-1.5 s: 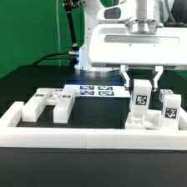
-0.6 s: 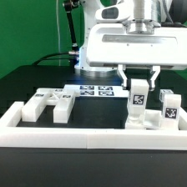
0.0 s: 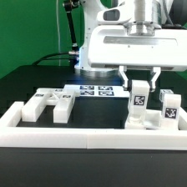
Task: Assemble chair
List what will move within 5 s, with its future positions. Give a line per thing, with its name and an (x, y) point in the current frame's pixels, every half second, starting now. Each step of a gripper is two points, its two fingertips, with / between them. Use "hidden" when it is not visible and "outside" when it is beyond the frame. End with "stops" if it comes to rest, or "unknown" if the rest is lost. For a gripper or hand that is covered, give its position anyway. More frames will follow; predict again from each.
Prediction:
white chair leg: (138, 101) (137, 102) (135, 103) stops
gripper: (131, 90)/(146, 91) (131, 93)/(146, 94) (128, 95)/(143, 96) (121, 96)/(150, 98) (120, 93)/(152, 95) (121, 88)/(154, 90) (121, 93)/(154, 93) (121, 94)/(154, 93) (117, 95)/(151, 94) (127, 95)/(142, 95) (128, 95)/(143, 95)

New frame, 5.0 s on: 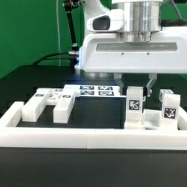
white chair leg: (134, 104) (139, 104) (144, 105) stops
white chair seat: (151, 123) (155, 122) (159, 121) stops
white chair leg: (170, 111) (175, 110) (179, 108) stops
gripper: (128, 95)/(143, 95) (136, 94)/(148, 97) (143, 94)/(150, 98) (146, 94)/(150, 98) (142, 93)/(156, 100) (136, 94)/(164, 99) (133, 95)/(166, 98) (131, 97)/(165, 96) (133, 97)/(159, 96) (139, 97)/(154, 96) (138, 96)/(153, 97)

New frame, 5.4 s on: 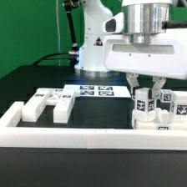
gripper: (139, 96)/(151, 98) (142, 95)/(149, 99) (148, 95)/(149, 99) (147, 94)/(150, 100) (140, 94)/(160, 100) (136, 96)/(166, 99) (130, 97)/(164, 98) (129, 98)/(162, 98) (138, 98)/(153, 98) (138, 97)/(151, 98) (140, 97)/(149, 99)

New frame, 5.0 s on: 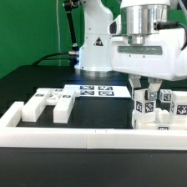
gripper: (140, 97)/(149, 99) (145, 97)/(148, 100) (147, 97)/(146, 100) (143, 96)/(151, 102) (137, 97)/(161, 101) (133, 98)/(165, 101) (127, 100)/(160, 100) (136, 100)/(151, 100) (137, 99)/(151, 101) (139, 99)/(149, 101) (146, 99)/(149, 102)

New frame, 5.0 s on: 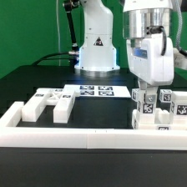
white chair leg: (147, 107) (146, 108) (145, 108) (145, 108) (145, 108) (145, 108) (145, 108) (144, 107) (144, 107) (143, 107) (140, 107)
white chair seat: (160, 121) (160, 121) (160, 121) (160, 121) (160, 121) (160, 121) (160, 121) (160, 121) (160, 120) (159, 121) (155, 122)
white chair leg: (180, 108) (180, 108) (180, 108) (180, 108) (180, 108) (180, 108) (180, 108) (180, 108) (180, 107) (178, 109) (175, 110)
gripper: (146, 99)/(149, 102) (148, 99)/(147, 102) (147, 99)/(146, 103) (141, 98)/(153, 105) (135, 98)/(162, 103) (130, 99)/(162, 101) (135, 100)/(156, 101) (138, 100)/(152, 101) (139, 99)/(149, 102) (143, 99)/(146, 102) (142, 98)/(140, 101)

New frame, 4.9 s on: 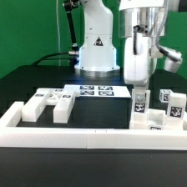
white chair leg: (141, 107) (137, 107) (136, 108) (136, 108) (136, 108) (138, 108) (140, 108) stops
white chair seat: (156, 122) (153, 122) (151, 123) (151, 123) (151, 123) (154, 122) (156, 122) stops
white chair leg: (176, 110) (172, 111) (170, 111) (170, 111) (170, 111) (173, 111) (175, 110) stops
gripper: (143, 98)/(142, 101) (139, 99)/(135, 102) (140, 94)/(139, 100) (140, 93)/(142, 98) (137, 93)/(144, 97) (136, 94)/(155, 98) (131, 95)/(160, 98) (122, 96)/(155, 98) (119, 97)/(152, 98) (117, 99)/(149, 100) (117, 98)/(149, 100)

